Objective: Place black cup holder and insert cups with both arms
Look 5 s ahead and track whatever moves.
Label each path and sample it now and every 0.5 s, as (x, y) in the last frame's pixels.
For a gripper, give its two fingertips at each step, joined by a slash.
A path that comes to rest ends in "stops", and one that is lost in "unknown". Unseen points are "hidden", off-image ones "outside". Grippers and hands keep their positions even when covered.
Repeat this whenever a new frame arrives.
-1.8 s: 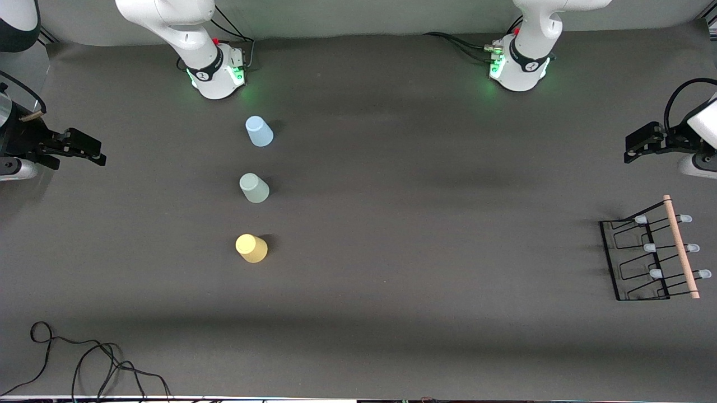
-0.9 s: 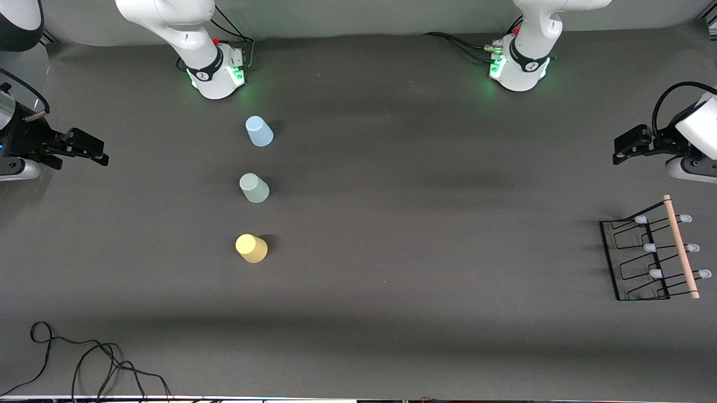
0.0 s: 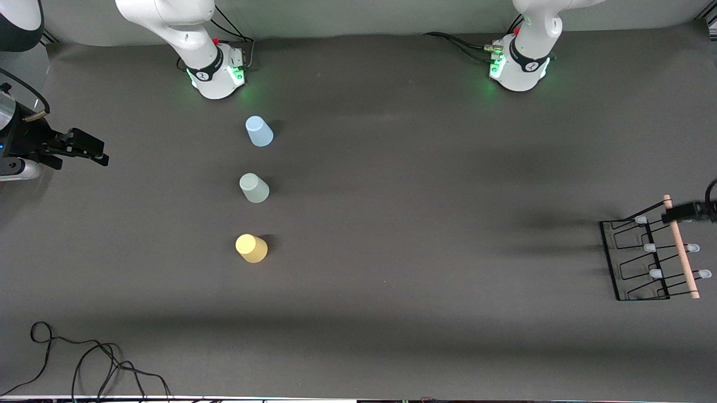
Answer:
black wire cup holder with wooden handle: (652, 252) (652, 252) (652, 252) (652, 252) (652, 252) (652, 253) (643, 255) (599, 248) (527, 232) (463, 217) (398, 201)
robot's left gripper: (666, 219)/(710, 218) (679, 246)/outside (676, 255)/(693, 255) (680, 255)/(687, 255) (680, 255)/(687, 255) (666, 256)/(676, 256) (667, 263)/(671, 263) (621, 248)/(624, 248) (537, 232)/(540, 232) (454, 210)/(458, 210) (380, 188)/(383, 188)

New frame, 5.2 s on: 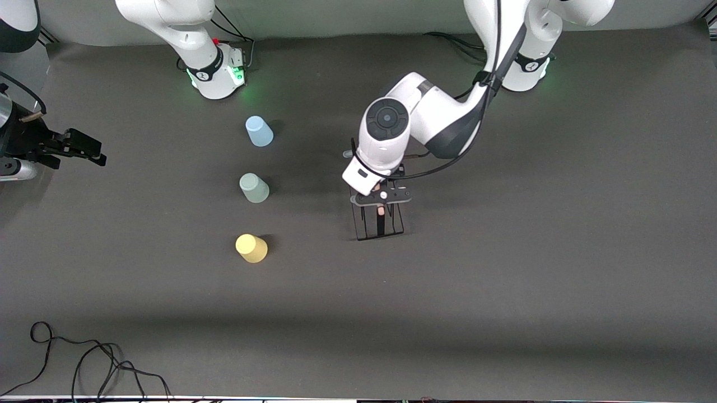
black wire cup holder with wooden handle: (375, 196) (365, 190) (361, 187) stops
pale green cup: (254, 188) (254, 188) (254, 188) (254, 188) (254, 188) (254, 188) (254, 188) (254, 188) (254, 188) (250, 182) (266, 163)
robot's left gripper: (373, 182)/(376, 182) (359, 179)/(362, 179) (354, 178)/(359, 178) (340, 180)/(369, 178) (386, 191)/(422, 185) (498, 215)/(537, 212) (599, 210)/(642, 214) (609, 199)/(657, 207) (616, 192)/(666, 199) stops
robot's right gripper: (60, 165)/(103, 162) (60, 165)/(103, 162) (62, 162)/(105, 160) (129, 160)/(168, 163) (193, 173)/(227, 177) (221, 177)/(251, 180) (232, 185)/(260, 188) (236, 188)/(263, 190) (243, 184)/(266, 186) (235, 180)/(256, 181) (244, 156)/(265, 159)

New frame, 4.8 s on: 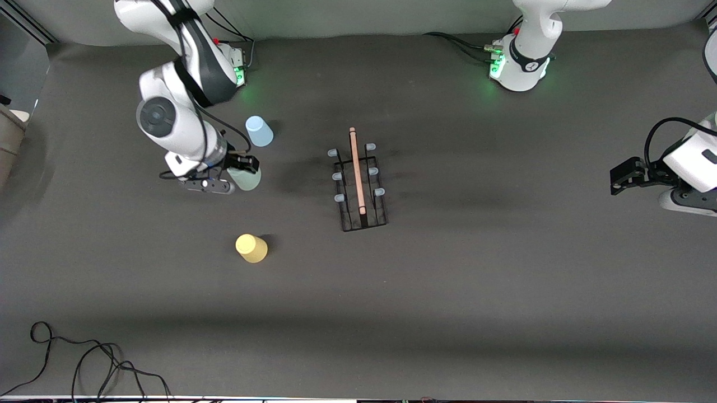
pale green cup: (244, 174) (292, 152) (325, 145) (331, 152) (332, 159) stops
robot's right gripper: (232, 167)/(253, 170) (278, 142)/(299, 146) (314, 135)/(335, 141) (321, 143)/(341, 149) (318, 147)/(346, 155) (293, 168)/(321, 177) (232, 205)/(261, 209) (219, 231)/(248, 234) (225, 244)/(254, 248) (231, 244)/(258, 249) (239, 241)/(259, 244)

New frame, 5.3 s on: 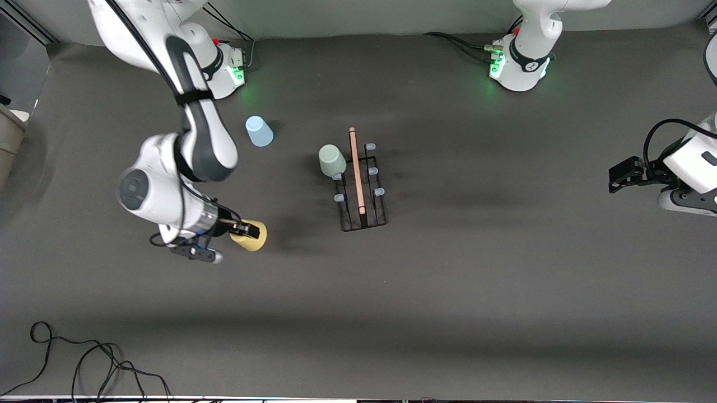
yellow cup: (249, 234) (298, 205) (328, 200) (340, 202) stops
robot's left gripper: (613, 189)/(661, 195) (614, 189)/(662, 195) (616, 189)/(664, 194) (616, 189)/(664, 194) (616, 189)/(664, 195) (616, 190)/(664, 195) (618, 196)/(667, 202) (620, 200)/(669, 206) stops
robot's right gripper: (237, 230)/(257, 234) (286, 199)/(306, 208) (320, 188)/(340, 199) (331, 195)/(351, 205) (323, 199)/(349, 212) (253, 184)/(282, 195) (138, 162)/(171, 166) (92, 160)/(130, 164) (96, 162)/(136, 165) (104, 164)/(143, 166) (94, 163)/(135, 163)

